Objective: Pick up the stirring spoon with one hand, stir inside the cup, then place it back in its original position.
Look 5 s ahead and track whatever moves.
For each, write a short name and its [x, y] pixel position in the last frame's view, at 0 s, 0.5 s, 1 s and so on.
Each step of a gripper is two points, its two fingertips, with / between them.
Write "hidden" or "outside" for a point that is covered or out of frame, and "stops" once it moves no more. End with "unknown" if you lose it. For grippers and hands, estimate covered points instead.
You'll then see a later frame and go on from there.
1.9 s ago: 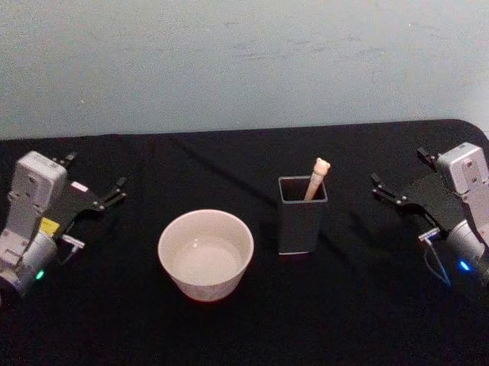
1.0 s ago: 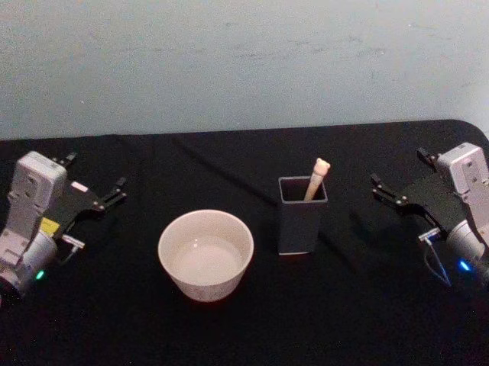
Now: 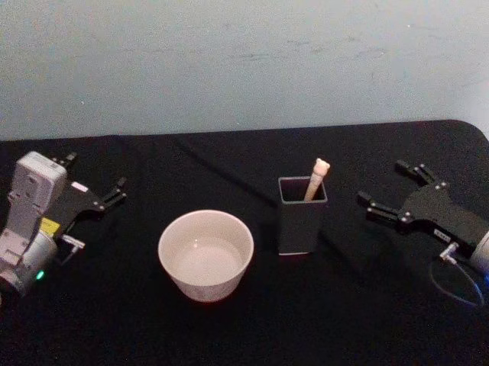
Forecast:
metal spoon with cream handle: [308, 202] [308, 202] [308, 202] [308, 202] [308, 202] [308, 202] [308, 202] [309, 201] [310, 187] [315, 146] [305, 136]
robot's right gripper: [362, 195]/[398, 166] [328, 190]/[360, 162] [310, 184]/[341, 159] [304, 181]/[335, 157] [305, 181]/[336, 157] [309, 177]/[330, 160] [318, 171]/[325, 166] [318, 172]/[325, 166] [325, 155]/[332, 151] [342, 110]/[349, 106] [334, 81]/[341, 78]

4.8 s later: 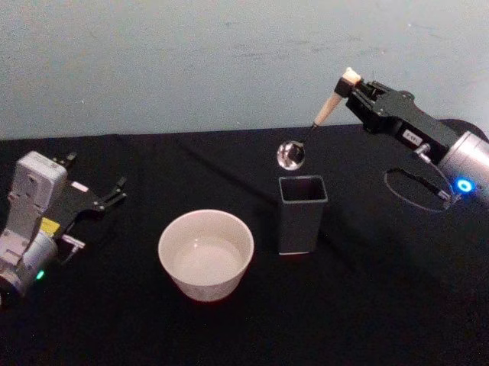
metal spoon with cream handle: [317, 121] [286, 158] [255, 194] [225, 230] [202, 239] [202, 216] [231, 211] [229, 234] [201, 236] [206, 205] [236, 213]
robot's right gripper: [344, 82]/[351, 79] [300, 105]/[307, 101] [254, 158]/[260, 151] [232, 194]/[237, 186] [207, 205]/[213, 197] [205, 180]/[211, 173] [234, 174]/[241, 168] [235, 198]/[241, 191] [203, 198]/[209, 191] [209, 167]/[216, 161] [240, 176]/[246, 169]

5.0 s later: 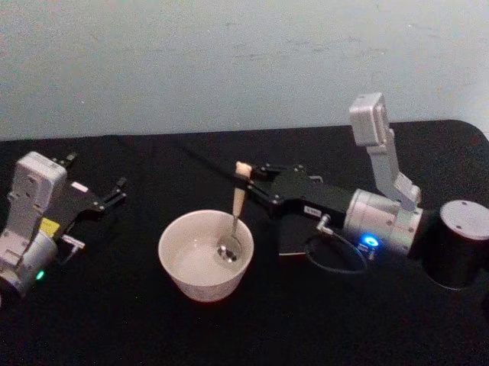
metal spoon with cream handle: [236, 213] [212, 239] [199, 223] [218, 206] [226, 231] [205, 240] [200, 221] [218, 215] [218, 225] [235, 198] [284, 154]
robot's right gripper: [240, 176]/[246, 169] [218, 212]/[223, 204] [196, 193]/[202, 186] [223, 165]/[230, 159] [237, 194]/[243, 186] [205, 213]/[211, 205] [200, 183]/[206, 176] [225, 182]/[232, 175] [223, 193]/[229, 186] [239, 165]/[246, 159] [303, 110]/[310, 107]

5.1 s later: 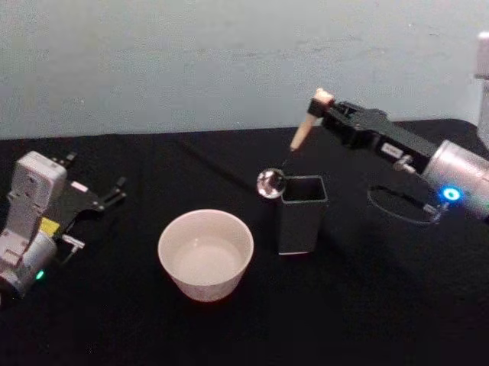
metal spoon with cream handle: [296, 145] [313, 152] [324, 165] [311, 192] [306, 203] [306, 204] [306, 203] [308, 201] [310, 199] [308, 202] [307, 202]
robot's right gripper: [318, 104]/[324, 101] [358, 99]/[364, 96] [340, 129]/[347, 125] [322, 159]/[329, 154] [316, 173]/[322, 169] [316, 176]/[322, 172] [316, 177]/[322, 172] [312, 179]/[324, 170] [305, 183]/[331, 166] [304, 175]/[334, 153] [319, 150]/[353, 130]

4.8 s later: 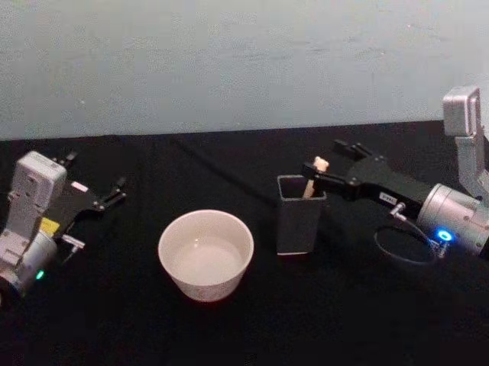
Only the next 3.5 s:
robot's right gripper: [308, 167]/[338, 145] [352, 130]/[395, 117] [357, 177]/[401, 159] [356, 184]/[400, 166] stops

